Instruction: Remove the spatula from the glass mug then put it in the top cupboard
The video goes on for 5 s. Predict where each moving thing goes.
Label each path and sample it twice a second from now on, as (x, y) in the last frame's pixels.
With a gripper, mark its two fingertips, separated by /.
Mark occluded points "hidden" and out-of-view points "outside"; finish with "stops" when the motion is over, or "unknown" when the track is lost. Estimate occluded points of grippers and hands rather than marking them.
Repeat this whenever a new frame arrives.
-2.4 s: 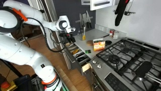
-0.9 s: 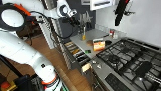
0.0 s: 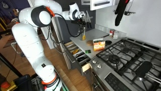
gripper: (85, 27)/(80, 26) (85, 28)/(83, 27) (85, 28)/(84, 28) (84, 25)/(83, 25) (82, 18)/(81, 18) (81, 17)/(80, 16) (82, 19)/(78, 19) (85, 22)/(79, 23) (85, 25)/(79, 26) (85, 25)/(80, 26) (87, 27)/(81, 27)

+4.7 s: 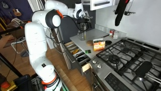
yellow spatula: (85, 33) (85, 33) (85, 33) (84, 33) (84, 33) (85, 32) (85, 29) (84, 24) (84, 19) (86, 15) (88, 11)
gripper: (86, 25)/(81, 26) (87, 27)/(82, 28) (85, 28)/(83, 28) (86, 28)/(82, 29) (85, 28)/(84, 29) (85, 28)/(84, 28) (85, 24)/(84, 24) (83, 17)/(82, 18) (81, 15)/(80, 15) (81, 15)/(80, 15) (85, 7)/(84, 7)

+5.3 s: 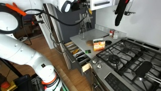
yellow spatula: (89, 9) (89, 4) hidden hidden hidden hidden hidden hidden hidden hidden hidden
gripper: (85, 2)/(84, 2) outside outside outside outside outside outside outside outside stops

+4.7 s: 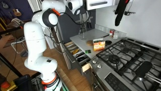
white cupboard door: (98, 4) (99, 4) (100, 4) stops

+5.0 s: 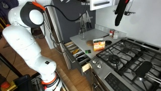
gripper: outside outside outside outside outside outside outside (97, 0)/outside outside outside outside

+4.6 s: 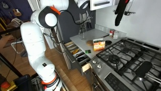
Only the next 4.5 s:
gripper: outside outside outside outside (88, 2)/outside (80, 7)/(77, 1) (78, 12)/(75, 5) (79, 13)/(76, 5) (80, 11)/(76, 3) (87, 3)/outside

